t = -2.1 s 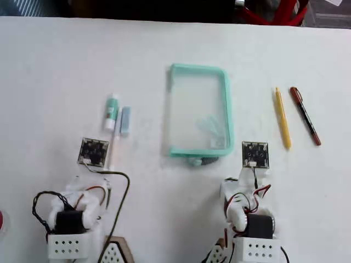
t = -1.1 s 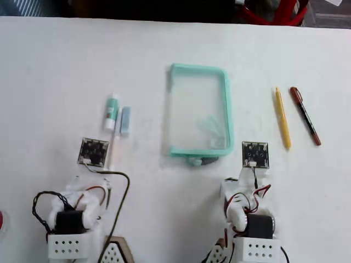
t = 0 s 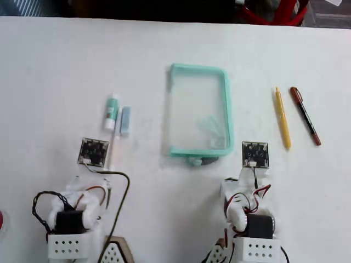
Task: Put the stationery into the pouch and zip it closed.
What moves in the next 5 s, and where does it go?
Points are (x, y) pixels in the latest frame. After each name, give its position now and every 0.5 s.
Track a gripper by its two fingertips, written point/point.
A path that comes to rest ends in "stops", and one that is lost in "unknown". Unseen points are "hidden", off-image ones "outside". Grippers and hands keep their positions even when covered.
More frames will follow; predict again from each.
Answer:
left gripper: (95, 160)/(99, 161) (91, 146)/(95, 147) (118, 134)/(122, 135) (117, 136)/(120, 137) (106, 136)/(110, 137) (101, 136)/(105, 136) (105, 136)/(109, 136) stops
right gripper: (239, 178)/(244, 178) (234, 171)/(239, 170) (224, 161)/(228, 158) (201, 169)/(203, 166) (195, 172)/(202, 163) (195, 173)/(205, 161) (198, 170)/(204, 159) (199, 163)/(202, 157) (199, 159)/(201, 155) stops

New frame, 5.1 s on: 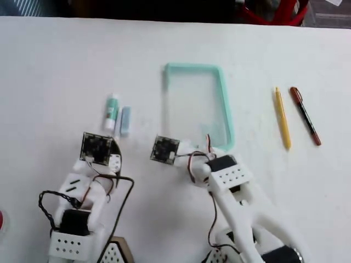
translucent pouch with teal trim: (199, 108) (202, 110) (202, 115) (201, 121) (200, 123) (199, 128) (199, 145) (197, 160) stops
left gripper: (108, 136)/(111, 136) (132, 139)/(155, 154) (152, 137)/(179, 158) (166, 131)/(188, 153) (166, 131)/(188, 152) (174, 136)/(186, 150) (175, 135)/(180, 140) (133, 129)/(136, 130) (61, 133)/(65, 134) (43, 145)/(47, 146) (45, 143)/(48, 144)
right gripper: (200, 159)/(202, 155) (207, 142)/(210, 138) (203, 136)/(206, 132) (194, 137)/(197, 133) (193, 135)/(196, 131) (199, 138)/(203, 134) (208, 143)/(217, 135) (211, 160)/(224, 149) (202, 190)/(215, 179) (189, 209)/(204, 199) (189, 220)/(204, 212)

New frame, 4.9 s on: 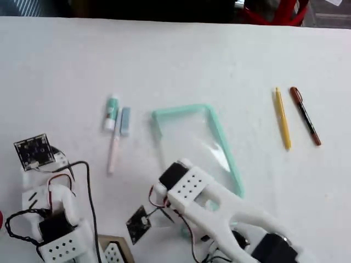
translucent pouch with teal trim: (197, 160) (197, 159) (194, 142) (194, 127) (201, 125) (195, 128) (190, 136) (178, 131) (166, 116) (171, 113) (181, 104)
left gripper: (44, 144)/(48, 145) (45, 143)/(49, 144) (68, 137)/(83, 137) (100, 132)/(124, 138) (159, 131)/(180, 162) (173, 128)/(187, 158) (173, 127)/(188, 156) (171, 126)/(183, 147) (166, 121)/(174, 131) (165, 110)/(175, 118) (173, 96)/(187, 100)
right gripper: (188, 220)/(205, 212) (194, 218)/(199, 213) (193, 183)/(197, 179) (196, 153)/(199, 149) (205, 144)/(207, 139) (184, 148)/(186, 143) (175, 158)/(177, 153) (179, 147)/(181, 142) (198, 115)/(201, 111) (212, 96)/(216, 93) (225, 73)/(229, 71)

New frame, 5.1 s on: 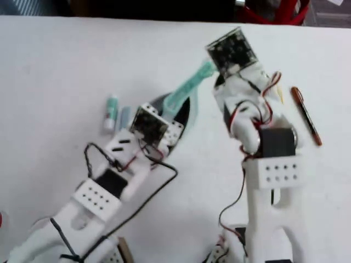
translucent pouch with teal trim: (183, 102) (186, 103) (189, 104) (181, 107) (180, 111) (184, 112) (184, 112) (188, 111) (190, 108) (187, 107) (187, 110)
left gripper: (174, 93)/(189, 97) (170, 104)/(190, 111) (166, 116)/(190, 126) (156, 121)/(175, 127) (156, 124)/(171, 127) (161, 125)/(178, 130) (162, 124)/(181, 131) (167, 116)/(188, 127) (170, 111)/(193, 123) (164, 115)/(188, 123) (164, 118)/(187, 125)
right gripper: (228, 68)/(232, 66) (235, 61)/(239, 60) (240, 56)/(244, 54) (236, 61)/(241, 59) (232, 69)/(236, 68) (227, 71)/(231, 70) (223, 73)/(228, 71) (223, 67)/(228, 66) (222, 62)/(227, 60) (221, 68)/(228, 66) (243, 76)/(260, 74)

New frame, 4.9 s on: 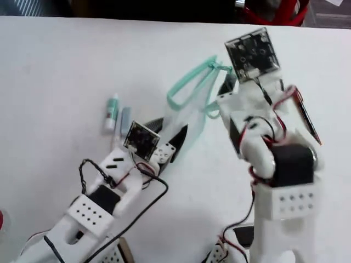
yellow pen: (283, 118) (283, 118) (283, 118) (283, 118) (292, 111) (285, 97) (222, 71) (182, 47) (177, 55) (189, 76) (192, 89)
right gripper: (229, 72)/(246, 69) (296, 90)/(317, 94) (278, 108)/(297, 110) (278, 110)/(285, 110) (288, 101)/(294, 101) (281, 87)/(288, 87) (214, 76)/(227, 71) (173, 47)/(186, 42) (169, 51)/(181, 47) (182, 72)/(194, 69) (199, 74)/(229, 63)

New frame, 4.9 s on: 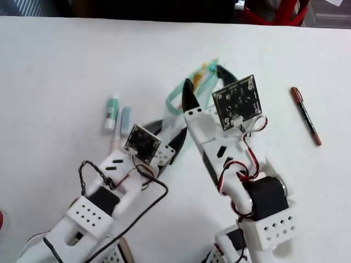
red and black pen: (305, 116) hidden hidden hidden (305, 116) (303, 117) (333, 89) (332, 79) (286, 76) (227, 54) (188, 47)
right gripper: (188, 78)/(217, 65) (243, 58)/(276, 54) (292, 73)/(319, 76) (299, 100)/(316, 103) (297, 109)/(308, 108) (295, 107)/(300, 106) (331, 78)/(336, 79) (334, 65)/(340, 66) (286, 61)/(296, 61) (220, 40)/(237, 37) (179, 32)/(194, 28)

